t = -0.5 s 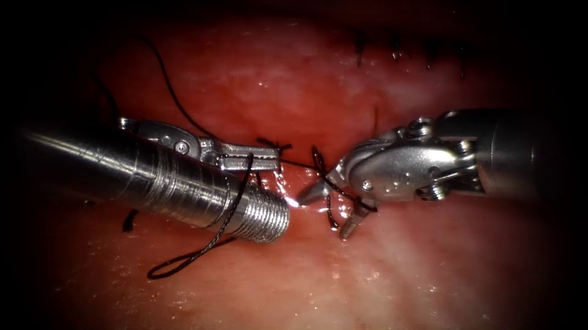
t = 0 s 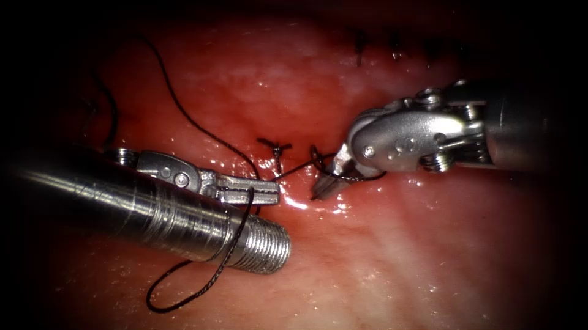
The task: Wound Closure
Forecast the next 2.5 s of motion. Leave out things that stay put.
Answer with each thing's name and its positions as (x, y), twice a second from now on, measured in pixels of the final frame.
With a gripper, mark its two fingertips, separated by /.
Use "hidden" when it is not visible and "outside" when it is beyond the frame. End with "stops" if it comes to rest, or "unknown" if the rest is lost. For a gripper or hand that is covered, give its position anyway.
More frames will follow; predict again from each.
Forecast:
black suture thread: (250, 194) (250, 206) (250, 218) (232, 218) (214, 217) (196, 216)
right gripper: (312, 196)/(318, 200) (306, 159)/(311, 163) (300, 123)/(303, 126) (297, 121)/(301, 125) (295, 119)/(299, 123) (293, 117)/(297, 121)

